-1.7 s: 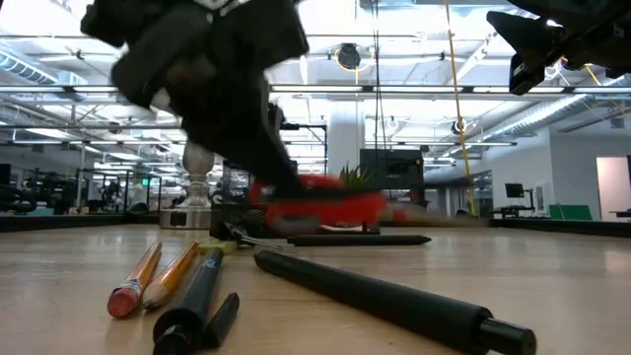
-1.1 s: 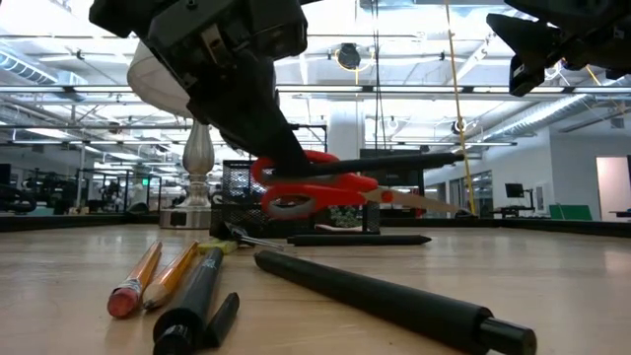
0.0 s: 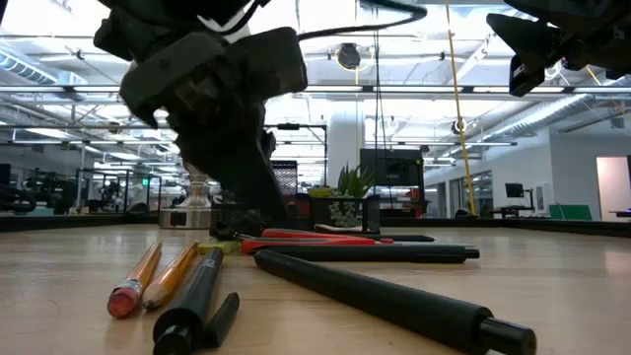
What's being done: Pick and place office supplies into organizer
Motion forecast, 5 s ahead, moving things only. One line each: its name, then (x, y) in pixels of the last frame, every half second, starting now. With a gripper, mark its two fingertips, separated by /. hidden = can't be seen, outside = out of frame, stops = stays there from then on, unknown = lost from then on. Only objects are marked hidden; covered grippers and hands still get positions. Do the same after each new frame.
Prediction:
red-handled scissors: (320, 241) (320, 241) (318, 226) (315, 208) (312, 190) (266, 115) (219, 109) (246, 75) (251, 85) (248, 75) (242, 76)
robot's left gripper: (291, 215)/(288, 213) (288, 249)/(283, 250) (294, 254)/(293, 255) (306, 220)/(306, 219) (307, 197)/(308, 196) (257, 96)/(259, 93) (223, 86)/(225, 83) (250, 49)/(253, 46) (257, 60)/(261, 57) (254, 43)/(257, 40) (253, 47)/(257, 45)

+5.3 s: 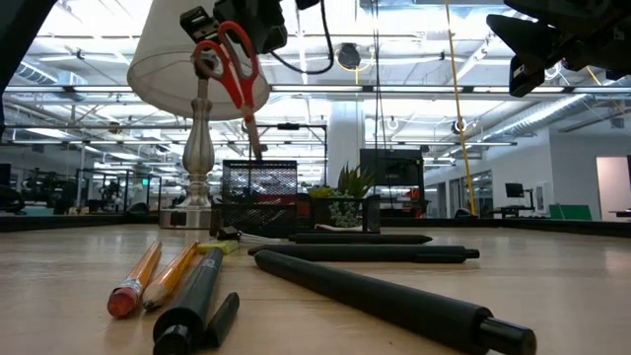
red-handled scissors: (233, 80) (239, 105) (237, 144) (235, 164) stops
robot's left gripper: (247, 56)/(252, 54) (257, 71)/(263, 69) (264, 75)/(273, 71) (282, 63)/(289, 56) (328, 48)/(332, 41) (361, 134)/(362, 131) (380, 144)/(379, 134) (448, 199)/(466, 197) (448, 242)/(473, 247) (450, 244)/(460, 246) (447, 232)/(454, 231)

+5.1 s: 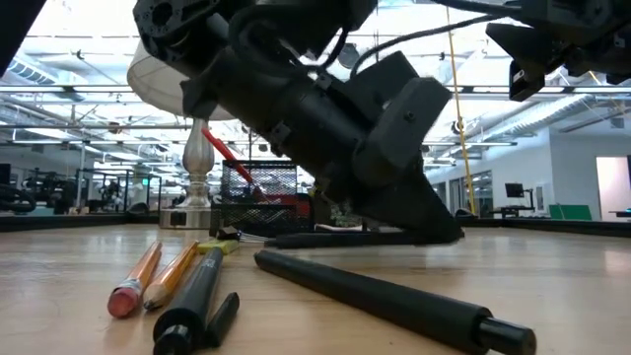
black pen: (364, 239) (347, 151) (308, 95) (288, 79) (293, 106) (294, 131) (274, 172) (260, 192) stops
robot's left gripper: (450, 220)/(456, 219) (425, 115)/(429, 111) (333, 16)/(335, 13) (315, 35)/(316, 33) (326, 76)/(326, 74) (325, 87)/(326, 85) (325, 90)/(326, 86) (328, 71)/(329, 66) (337, 60)/(336, 54) (281, 120)/(294, 90) (232, 185)/(253, 150)

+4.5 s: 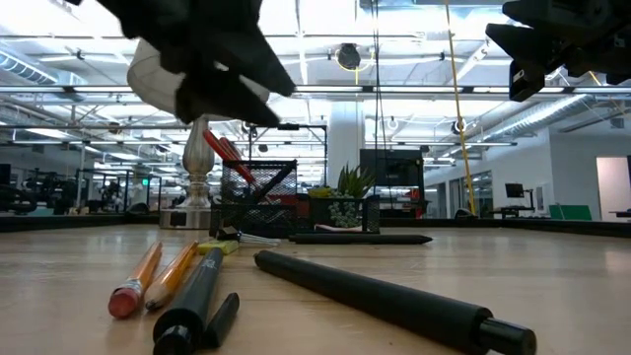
black binder clip: (241, 236) (241, 236) (241, 236) (241, 236) (238, 235) (236, 234) (240, 235) (245, 232) (260, 207) (264, 191) (266, 188)
robot's left gripper: (281, 120)/(294, 90) (232, 185)/(253, 150) (215, 199)/(230, 166) (219, 214)/(232, 184) (227, 226)/(239, 198) (225, 236)/(237, 209) (232, 251)/(243, 226) (238, 246)/(241, 242) (261, 197)/(265, 189) (272, 176)/(278, 170) (261, 181)/(272, 174)

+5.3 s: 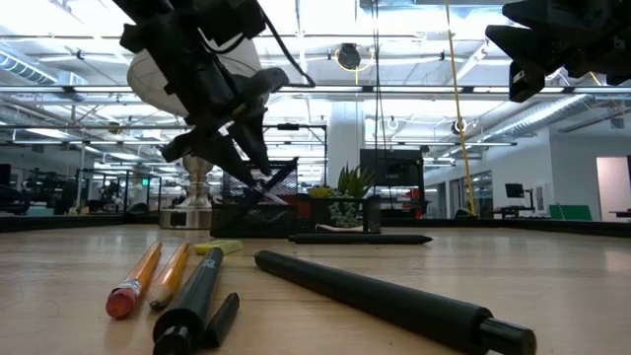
black binder clip: (266, 188) (226, 232) (222, 233) (219, 234) (219, 234) (219, 234) (221, 233) (228, 230) (237, 228) (248, 231) (256, 233)
robot's left gripper: (257, 181)/(271, 172) (257, 174)/(271, 164) (222, 187)/(231, 180) (203, 204)/(225, 192) (206, 228)/(252, 208) (204, 248)/(241, 238) (217, 250)/(228, 247) (228, 238)/(235, 235) (248, 195)/(254, 192) (251, 187)/(259, 182) (261, 189)/(239, 195)

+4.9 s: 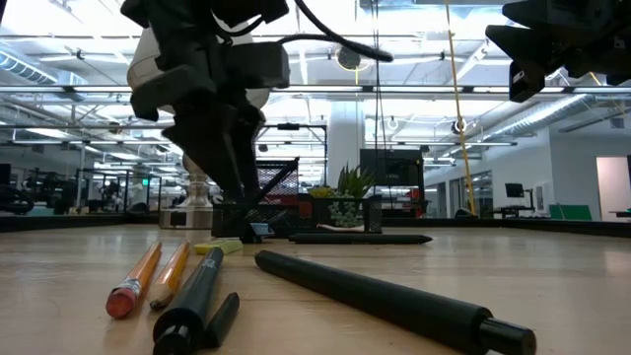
black binder clip: (256, 233) (256, 233) (256, 233) (256, 233) (256, 232) (261, 226) (266, 211) (270, 197) (273, 188) (272, 201) (271, 214)
robot's left gripper: (257, 189)/(239, 194) (278, 199)/(234, 204) (279, 206)/(235, 211) (279, 236)/(240, 245) (273, 240)/(246, 246) (279, 231)/(260, 235) (285, 180)/(274, 180) (287, 174)/(282, 178) (279, 181)/(277, 185) (284, 179)/(282, 178) (259, 173)/(258, 154)

